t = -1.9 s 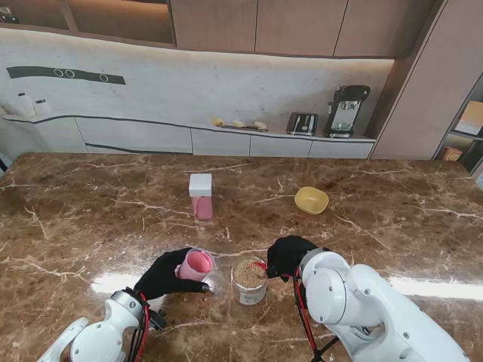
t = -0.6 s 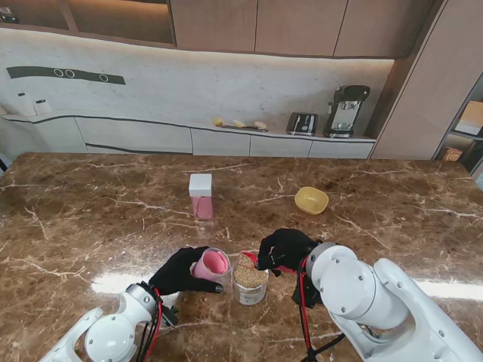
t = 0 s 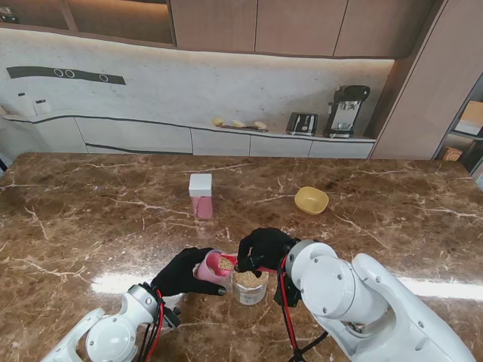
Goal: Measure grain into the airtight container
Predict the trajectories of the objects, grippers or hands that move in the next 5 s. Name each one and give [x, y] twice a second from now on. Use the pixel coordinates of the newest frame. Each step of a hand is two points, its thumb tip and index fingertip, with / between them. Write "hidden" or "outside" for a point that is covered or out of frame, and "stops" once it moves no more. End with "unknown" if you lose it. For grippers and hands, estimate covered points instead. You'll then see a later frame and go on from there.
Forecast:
pink measuring cup: [214, 268] [214, 269] [212, 269] [210, 268] [210, 268] [207, 267] [205, 267] stops
red plastic spoon: [248, 266] [239, 265] [231, 266] [228, 265] [245, 250] [262, 256] [266, 256] [263, 257] [262, 261] [260, 266] [261, 268]
left hand: [224, 291]/[214, 250] [225, 292]/[215, 250] [224, 292]/[213, 250] [222, 292]/[211, 250] [221, 291]/[210, 250] [218, 291]/[206, 249] [216, 290]/[204, 249] stops
right hand: [237, 268]/[241, 258] [232, 268]/[233, 256] [227, 269]/[222, 254] [227, 270]/[220, 254] [241, 256]/[238, 240] [259, 262]/[255, 246] [263, 263]/[259, 247] [262, 264]/[256, 249] [261, 268]/[253, 253] [258, 272]/[251, 259] [258, 275]/[253, 261]

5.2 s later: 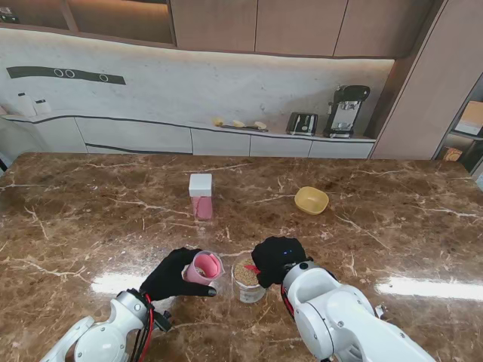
pink measuring cup: [202, 268] [202, 269] [202, 269] [202, 269] [202, 269] [202, 269] [207, 269] [210, 270] stops
red plastic spoon: [262, 268] [263, 269] [266, 270] [268, 270] [269, 269] [273, 269] [278, 268] [272, 265] [258, 263] [247, 265] [236, 267]
left hand: [215, 292]/[202, 251] [214, 293]/[202, 251] [214, 293]/[202, 251] [214, 293]/[202, 251] [214, 292]/[202, 251] [214, 292]/[202, 251] [218, 293]/[206, 251] [221, 294]/[210, 251] stops
right hand: [258, 277]/[254, 262] [257, 277]/[257, 263] [258, 276]/[259, 264] [259, 275]/[261, 264] [260, 275]/[263, 263] [264, 272]/[267, 262] [269, 271]/[272, 260] [261, 267]/[265, 257] [248, 266]/[251, 255] [240, 269]/[240, 256] [233, 273]/[230, 257]

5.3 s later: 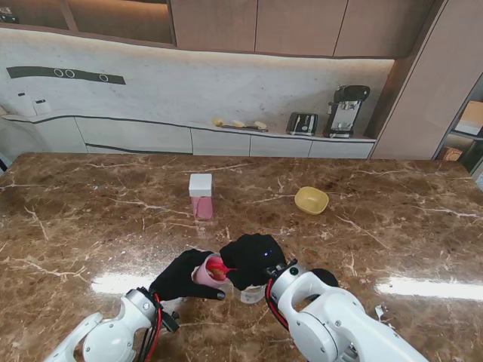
red plastic spoon: [230, 268] [229, 266] [244, 253] [263, 253] [267, 259] [264, 259] [263, 263] [261, 266] [259, 270] [261, 271] [263, 271]
left hand: [223, 296]/[213, 253] [222, 295]/[212, 253] [221, 294]/[209, 252] [219, 293]/[207, 251] [217, 292]/[205, 250] stops
right hand: [228, 275]/[223, 258] [227, 271]/[222, 255] [241, 259]/[238, 242] [259, 259]/[257, 242] [264, 265]/[259, 248] [261, 266]/[256, 249] [262, 270]/[256, 254] [259, 274]/[254, 257] [257, 278]/[252, 261] [257, 278]/[255, 262] [258, 278]/[257, 264]

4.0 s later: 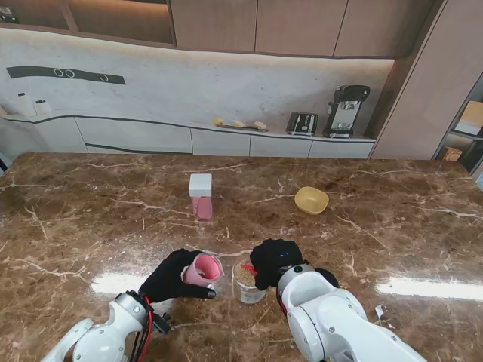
pink measuring cup: [202, 271] [202, 271] [202, 271] [202, 271] [203, 271] [203, 271] [205, 270] [207, 269] [209, 269] [211, 269] [213, 270]
red plastic spoon: [259, 270] [261, 271] [263, 271] [265, 272] [268, 272] [270, 270] [273, 268] [276, 266] [280, 264] [270, 265] [258, 266]
left hand: [214, 294]/[202, 253] [214, 294]/[202, 253] [214, 294]/[202, 253] [214, 294]/[202, 253] [214, 294]/[202, 253] [215, 294]/[203, 253] [217, 294]/[205, 252] [219, 293]/[207, 251] [221, 292]/[209, 251] [222, 293]/[212, 251] [224, 294]/[214, 252]
right hand: [257, 278]/[252, 261] [257, 278]/[255, 262] [258, 278]/[257, 264] [258, 278]/[259, 265] [259, 276]/[261, 265] [261, 275]/[264, 264] [264, 272]/[267, 261] [267, 269]/[271, 259] [270, 267]/[274, 256] [260, 267]/[263, 257] [246, 268]/[249, 258]

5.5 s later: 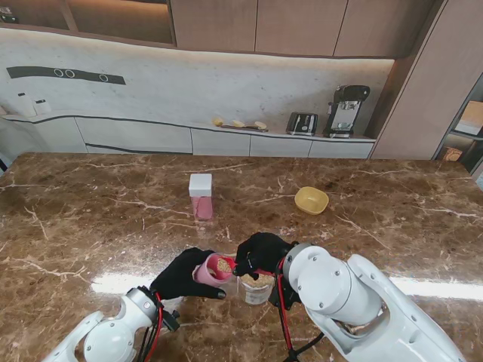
pink measuring cup: [213, 271] [213, 270] [211, 272] [208, 271] [207, 270] [207, 270] [207, 270] [206, 269] [205, 268] [201, 268] [197, 268]
red plastic spoon: [245, 268] [239, 265] [230, 269] [226, 265] [225, 263] [231, 260] [247, 253] [283, 231] [312, 212] [314, 205] [316, 198]
left hand: [224, 295]/[214, 252] [225, 293]/[214, 251] [224, 295]/[212, 252] [222, 295]/[210, 252] [220, 294]/[209, 251] [220, 294]/[209, 251] [220, 293]/[208, 251] [219, 293]/[208, 250] [218, 292]/[207, 250] [214, 291]/[202, 249] [210, 290]/[198, 249]
right hand: [235, 271]/[239, 259] [232, 270]/[231, 256] [226, 276]/[218, 259] [224, 271]/[214, 254] [225, 269]/[213, 251] [231, 266]/[220, 248] [245, 259]/[240, 241] [278, 236]/[278, 222] [305, 216]/[309, 206] [307, 208]/[312, 197] [310, 199]/[315, 189]

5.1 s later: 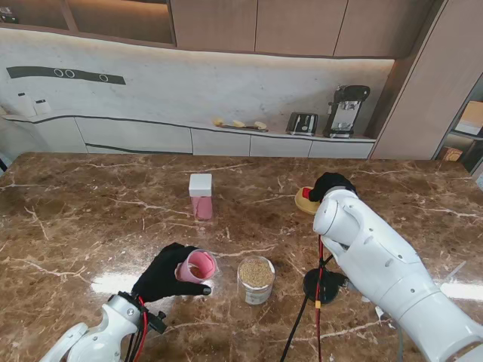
pink measuring cup: [196, 268] [195, 268] [196, 268] [197, 268] [198, 267] [193, 259] [187, 255] [180, 252] [181, 249] [182, 247] [182, 245]
red plastic spoon: [316, 197] [317, 198] [317, 200] [312, 210] stops
left hand: [210, 290]/[197, 249] [209, 290]/[197, 249] [209, 290]/[197, 249] [210, 290]/[198, 250] [212, 290]/[199, 248] [209, 281]/[191, 241] [202, 275]/[183, 235] [195, 267]/[180, 232] [195, 260]/[180, 228] [196, 256]/[180, 226] [195, 254]/[179, 226]
right hand: [310, 198]/[315, 188] [310, 199]/[315, 189] [310, 199]/[315, 189] [311, 197]/[315, 184] [315, 194]/[321, 182] [318, 198]/[326, 184] [315, 213]/[321, 197] [311, 218]/[318, 203] [308, 222]/[313, 206] stops

